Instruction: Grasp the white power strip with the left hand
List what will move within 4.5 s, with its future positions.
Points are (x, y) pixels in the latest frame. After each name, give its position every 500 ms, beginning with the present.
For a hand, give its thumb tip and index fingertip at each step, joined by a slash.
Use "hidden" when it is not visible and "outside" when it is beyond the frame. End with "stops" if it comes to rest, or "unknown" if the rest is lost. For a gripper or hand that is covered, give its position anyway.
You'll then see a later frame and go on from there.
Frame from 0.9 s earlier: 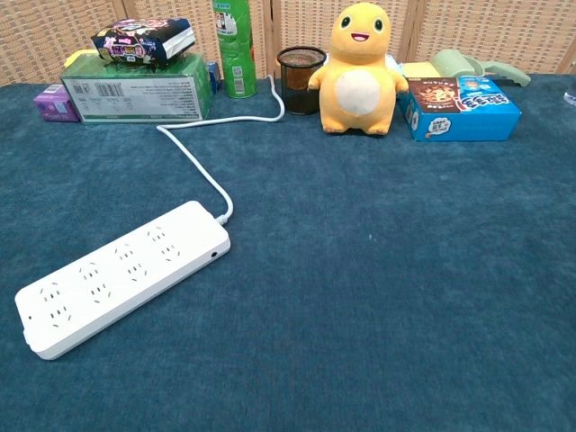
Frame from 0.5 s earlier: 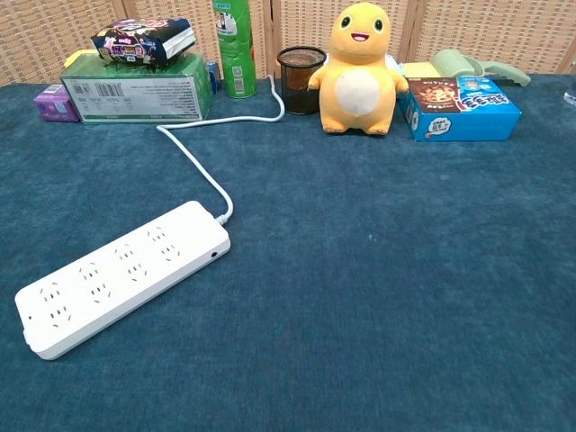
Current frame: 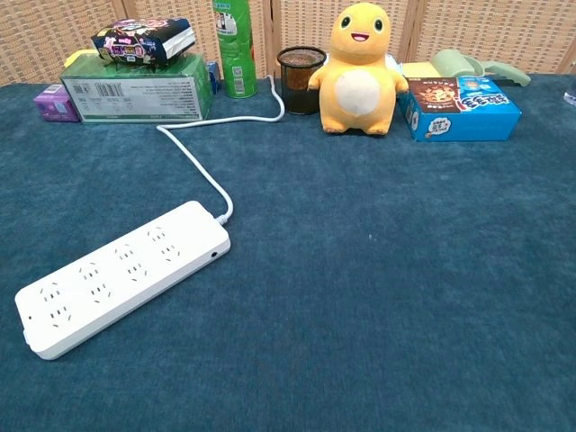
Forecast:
silver and black robot hand: outside (23, 163)/(65, 115) (106, 200)/(134, 177) (141, 221)/(162, 208) (156, 235)/(175, 222) (166, 237)/(184, 225) (171, 237)/(189, 226) (173, 239)/(191, 227) (167, 235)/(185, 222) (162, 230)/(179, 217)

